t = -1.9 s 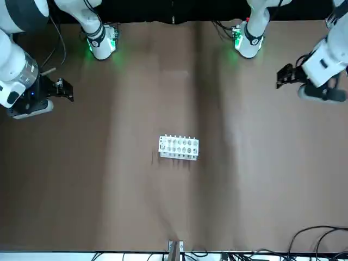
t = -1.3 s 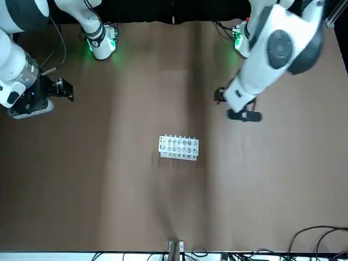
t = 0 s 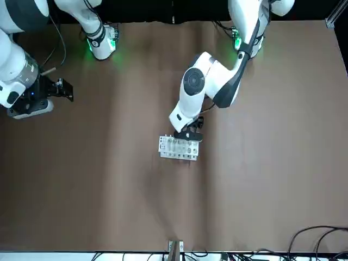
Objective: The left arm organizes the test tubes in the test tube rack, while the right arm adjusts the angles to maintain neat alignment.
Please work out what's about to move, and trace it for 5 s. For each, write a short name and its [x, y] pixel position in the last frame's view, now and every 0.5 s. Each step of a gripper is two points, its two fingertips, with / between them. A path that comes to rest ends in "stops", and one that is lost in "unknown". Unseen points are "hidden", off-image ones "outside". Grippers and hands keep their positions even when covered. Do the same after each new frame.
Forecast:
left gripper: [73, 101]/[72, 100] [73, 101]/[73, 100] [70, 102]/[69, 101] [65, 103]/[64, 102] stops
right gripper: [191, 132]/[192, 131] [188, 135]/[189, 134] [187, 137]/[188, 136] [186, 139]/[187, 138] [185, 141]/[186, 140] stops

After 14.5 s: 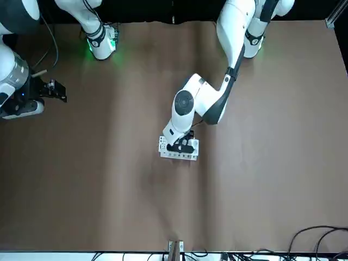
right gripper: [183, 143]/[184, 142] [183, 142]/[185, 141] [184, 141]/[185, 140] [185, 140]/[186, 139] [185, 138]/[186, 137] [185, 137]/[187, 136] stops

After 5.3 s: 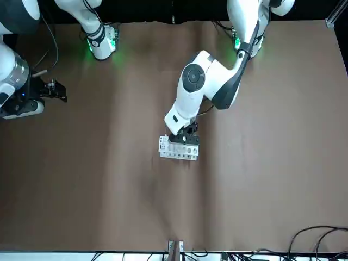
left gripper: [67, 103]/[66, 101] [67, 103]/[66, 101] [67, 103]/[66, 101] [67, 103]/[66, 101] [67, 103]/[66, 101] [74, 101]/[74, 99] [81, 99]/[81, 98] [91, 98]/[90, 97] [124, 105]/[123, 104] [149, 118]/[149, 117] [167, 130]/[166, 129]
right gripper: [186, 135]/[187, 134] [186, 136]/[188, 135] [186, 137]/[188, 136] [186, 138]/[187, 137] [186, 140]/[187, 139] [194, 137]/[196, 136] [203, 134]/[204, 133] [215, 130]/[216, 128] [265, 102]/[265, 100] [288, 90]/[288, 88] [288, 96]/[288, 94]

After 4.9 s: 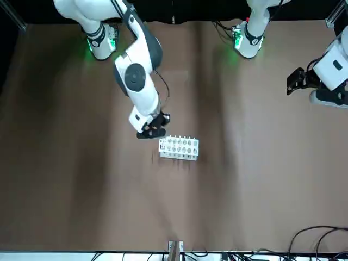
left gripper: [166, 129]/[165, 128] [170, 134]/[169, 132] [174, 138]/[173, 137] [176, 142]/[175, 141] [175, 143]/[175, 142] [176, 143]/[175, 141] [178, 139]/[175, 136] [162, 133]/[158, 130] [134, 126]/[130, 124] [85, 115]/[83, 111] [71, 103]/[69, 99]
right gripper: [287, 95]/[288, 94] [289, 98]/[289, 96] [290, 101]/[291, 99] [291, 103]/[292, 101] [291, 103]/[292, 101] [293, 102]/[294, 101] [297, 99]/[297, 97] [296, 95]/[296, 93] [293, 92]/[293, 90] stops

